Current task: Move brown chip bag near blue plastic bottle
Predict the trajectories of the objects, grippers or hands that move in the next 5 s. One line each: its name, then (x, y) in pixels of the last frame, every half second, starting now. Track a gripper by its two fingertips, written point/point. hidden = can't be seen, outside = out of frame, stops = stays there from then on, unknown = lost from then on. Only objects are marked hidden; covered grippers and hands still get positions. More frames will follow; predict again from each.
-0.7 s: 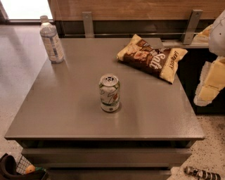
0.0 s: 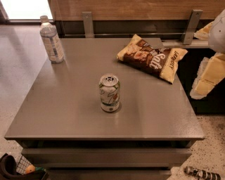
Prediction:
robot gripper: (194, 96)/(195, 35) (183, 86)/(191, 34) (172, 76)/(186, 32) (164, 68)/(183, 31) (161, 66)/(181, 33) (158, 63)/(179, 34) (153, 61)/(171, 38) (146, 61)/(161, 41) (137, 60)/(149, 41) (131, 58)/(139, 43) (132, 54)/(136, 47)

